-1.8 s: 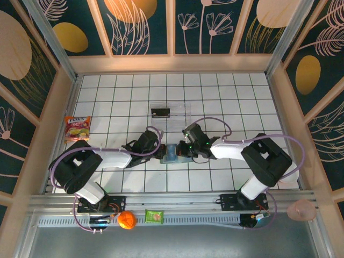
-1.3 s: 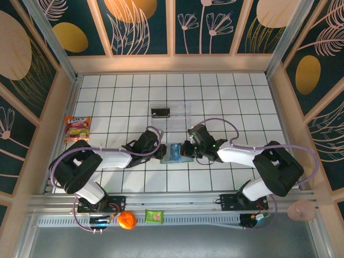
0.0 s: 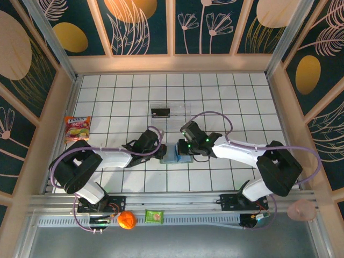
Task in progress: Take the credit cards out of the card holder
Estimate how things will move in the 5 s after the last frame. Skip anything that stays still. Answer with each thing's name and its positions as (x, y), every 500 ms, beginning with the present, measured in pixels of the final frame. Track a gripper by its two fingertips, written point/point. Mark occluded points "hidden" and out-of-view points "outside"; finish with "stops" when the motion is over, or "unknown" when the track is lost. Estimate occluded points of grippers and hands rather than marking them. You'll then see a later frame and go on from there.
blue credit card: (178, 152) (178, 153) (181, 145) (182, 128) (171, 113) (173, 108) (176, 105) (179, 106) (181, 107) (181, 110) (178, 114)
robot's left gripper: (165, 145)/(166, 146) (165, 145)/(166, 146) (166, 145)/(166, 145) (157, 128)/(167, 129) (141, 125)/(153, 124) (140, 129)/(151, 126) (141, 131)/(152, 129) (141, 134)/(152, 131) stops
robot's right gripper: (178, 147)/(179, 147) (178, 148)/(180, 148) (183, 140)/(183, 140) (184, 122)/(184, 122) (168, 113)/(168, 113) (165, 109)/(165, 109) (175, 100)/(175, 100) (180, 102)/(180, 102) (182, 103)/(182, 103) (181, 107)/(181, 107) (177, 112)/(177, 109)

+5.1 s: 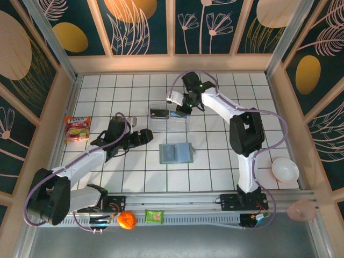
robot's left gripper: (141, 136)/(151, 132) (140, 133)/(153, 128) (141, 131)/(153, 128) (134, 132)/(147, 128) (131, 132)/(145, 128) (135, 134)/(145, 131) (153, 143)/(154, 143) (159, 150)/(159, 149) (162, 151)/(162, 151) stops
robot's right gripper: (176, 111)/(177, 107) (168, 95)/(171, 90) (164, 122)/(170, 119) (161, 157)/(167, 152) (162, 156)/(168, 151) (165, 152)/(165, 152) (166, 152)/(166, 152) (165, 151)/(165, 151) (165, 151)/(165, 151) (167, 151)/(167, 151) (182, 148)/(189, 147)

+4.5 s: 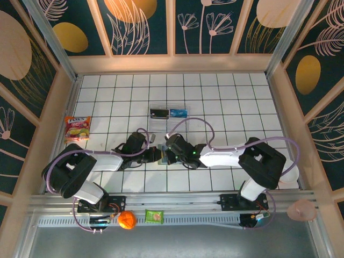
robot's left gripper: (162, 152)/(162, 152) (162, 152)/(162, 152) (162, 152)/(162, 152) (162, 152)/(162, 152) (162, 152)/(162, 152) (162, 152)/(162, 152) (162, 152)/(162, 152) (162, 152)/(162, 152) (162, 152)/(162, 152) (167, 144)/(167, 144) (166, 148)/(166, 148)
robot's right gripper: (167, 151)/(167, 150) (182, 148)/(190, 147) (168, 151)/(170, 150) (183, 151)/(184, 151) (166, 149)/(171, 149) (166, 152)/(171, 152) (166, 152)/(171, 152) (167, 152)/(172, 152) (167, 149)/(174, 148) (174, 143)/(178, 143) (174, 147)/(178, 147)

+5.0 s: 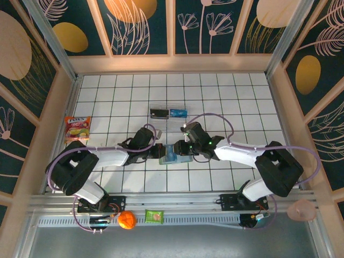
blue credit card: (170, 153) (170, 153) (170, 153) (170, 153) (170, 153) (171, 153) (175, 150) (178, 138) (176, 114) (173, 109) (176, 109)
robot's left gripper: (166, 148)/(166, 148) (164, 147)/(164, 147) (164, 147)/(164, 147) (164, 147)/(164, 147) (164, 147)/(164, 147) (164, 147)/(165, 147) (164, 147)/(165, 147) (163, 144)/(169, 144) (152, 131)/(167, 132) (137, 137)/(152, 134) (132, 139)/(148, 135)
robot's right gripper: (174, 147)/(178, 147) (174, 148)/(177, 148) (173, 148)/(177, 148) (172, 149)/(175, 149) (172, 150)/(175, 150) (174, 150)/(174, 150) (178, 148)/(179, 148) (181, 135)/(181, 135) (177, 113)/(177, 113) (175, 105)/(175, 105) (176, 104)/(176, 104)

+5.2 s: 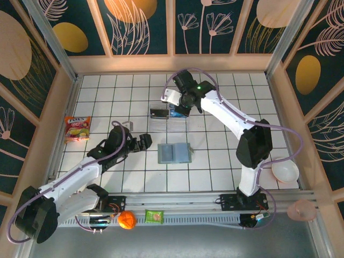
robot's left gripper: (132, 138)/(148, 135) (131, 139)/(147, 135) (131, 139)/(148, 135) (131, 140)/(148, 135) (133, 139)/(149, 135) (134, 135)/(149, 130) (127, 137)/(142, 131) (123, 136)/(138, 131) (125, 137)/(139, 132) (134, 139)/(145, 136) (132, 138)/(146, 134)
robot's right gripper: (178, 105)/(178, 104) (179, 108)/(179, 108) (180, 109)/(180, 109) (179, 110)/(179, 110) (176, 106)/(177, 102) (168, 86)/(173, 81) (164, 134)/(170, 130) (161, 152)/(166, 148) (160, 154)/(163, 152) (162, 153)/(162, 153) (161, 151)/(165, 148)

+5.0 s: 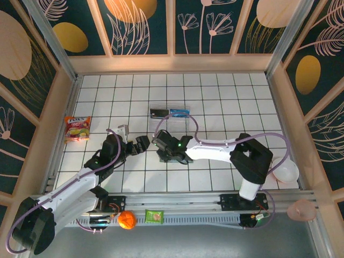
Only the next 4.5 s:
green card holder with clear sleeves: (176, 153) (176, 153) (176, 153) (175, 153) (169, 151) stops
robot's left gripper: (132, 138)/(146, 134) (131, 138)/(146, 134) (131, 138)/(146, 134) (140, 140)/(146, 139) (153, 149)/(153, 149) (157, 149)/(157, 149) (158, 149)/(158, 149) (164, 146)/(165, 146) (180, 148)/(180, 148) (163, 142)/(165, 142)
robot's right gripper: (161, 151)/(165, 148) (163, 154)/(169, 150) (163, 154)/(166, 152) (164, 154)/(164, 153) (159, 151)/(159, 151) (159, 152)/(159, 151) (170, 147)/(176, 146) (179, 137)/(186, 137) (183, 138)/(190, 137) (171, 145)/(174, 144)

